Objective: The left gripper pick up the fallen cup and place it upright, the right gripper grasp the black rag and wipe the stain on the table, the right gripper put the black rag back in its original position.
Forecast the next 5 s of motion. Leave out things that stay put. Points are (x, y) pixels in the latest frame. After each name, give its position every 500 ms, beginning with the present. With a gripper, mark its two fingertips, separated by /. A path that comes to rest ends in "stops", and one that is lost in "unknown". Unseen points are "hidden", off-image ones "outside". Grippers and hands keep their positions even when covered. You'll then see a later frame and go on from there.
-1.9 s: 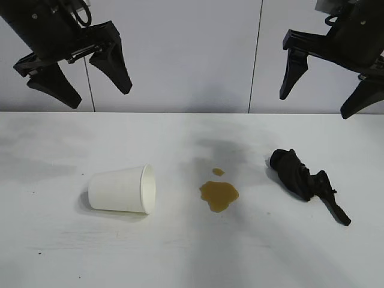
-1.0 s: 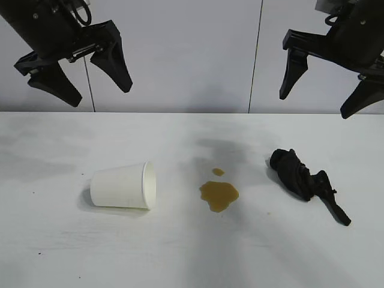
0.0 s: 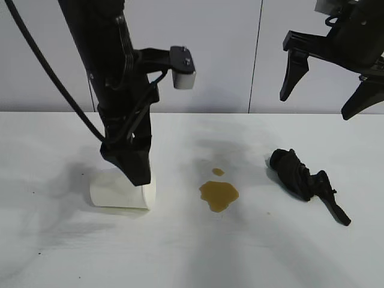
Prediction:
white paper cup: (124, 187) (124, 187) (124, 187) (124, 187) (124, 187) (127, 166) (125, 162) (124, 159) (113, 159) (111, 166) (110, 167)
robot's left gripper: (148, 156)/(146, 184) (144, 174)/(140, 207) (142, 188)/(137, 223) (146, 194)/(143, 229) (145, 202)/(143, 225) (156, 142)/(160, 158) (150, 95)/(154, 107) (149, 143)/(151, 157) (135, 146)/(137, 160) (134, 138)/(137, 156) (103, 88)/(127, 84)

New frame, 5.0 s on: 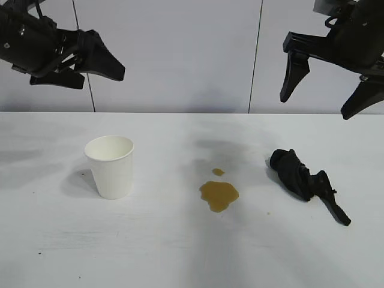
black rag: (304, 181) (304, 181) (304, 181) (285, 177) (247, 169) (214, 171) (229, 186) (244, 182) (208, 195) (226, 200) (254, 203)
robot's left gripper: (102, 88)/(128, 82) (93, 112)/(126, 98) (93, 118)/(127, 103) (93, 118)/(127, 103) (93, 117)/(127, 103) (93, 118)/(126, 103) (91, 119)/(125, 105) stops
robot's right gripper: (295, 108)/(334, 118) (298, 113)/(337, 121) (299, 159)/(336, 161) (293, 183)/(312, 185) (254, 167)/(261, 168) (198, 162)/(205, 163) (213, 186)/(220, 185) (246, 172)/(253, 171) (187, 192)/(194, 192) (221, 182)/(228, 182) (261, 186)/(268, 186)

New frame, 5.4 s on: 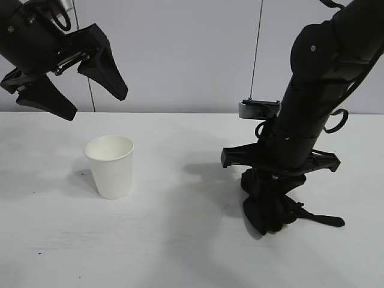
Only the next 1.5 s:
black rag: (274, 205) (266, 196) (271, 187) (274, 180)
robot's right gripper: (259, 206)/(266, 206) (256, 176)/(263, 177) (249, 141)/(286, 147) (267, 99)/(306, 107)

